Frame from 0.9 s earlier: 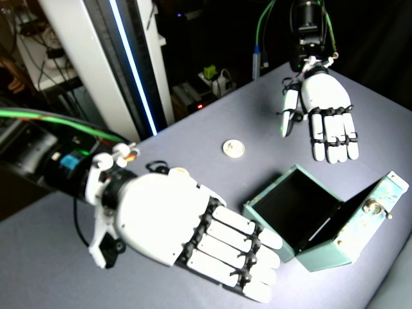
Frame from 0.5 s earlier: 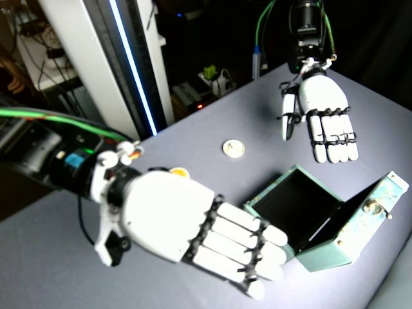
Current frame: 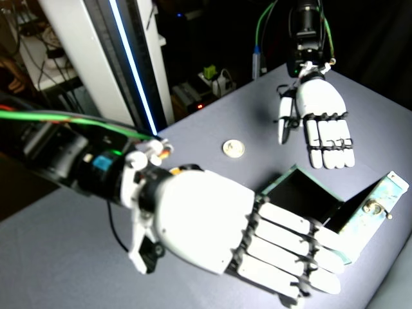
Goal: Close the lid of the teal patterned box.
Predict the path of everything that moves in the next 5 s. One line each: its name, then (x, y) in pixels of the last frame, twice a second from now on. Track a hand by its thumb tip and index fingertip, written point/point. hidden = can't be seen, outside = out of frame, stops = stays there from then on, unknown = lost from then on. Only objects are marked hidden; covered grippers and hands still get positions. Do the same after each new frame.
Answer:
teal patterned box lid: (351, 224) (351, 224) (351, 224) (350, 223) (351, 223) (351, 224) (351, 224) (350, 221) (335, 207) (319, 200) (312, 201)
left robot hand: (265, 215)/(342, 245) (301, 232)/(386, 268) (305, 236)/(383, 273) (309, 240)/(379, 277) (306, 240)/(366, 279) (304, 234)/(375, 272) (321, 231)/(394, 267) (330, 229)/(393, 263) (305, 216)/(358, 250) (274, 199)/(328, 223) (247, 177)/(300, 201)
right robot hand: (281, 142)/(317, 167) (276, 148)/(309, 175) (274, 149)/(307, 177) (273, 150)/(305, 178) (274, 151)/(306, 179) (276, 151)/(307, 179) (276, 152)/(307, 179) (276, 152)/(306, 180) (277, 151)/(309, 178) (274, 147)/(304, 171) (272, 133)/(304, 154)

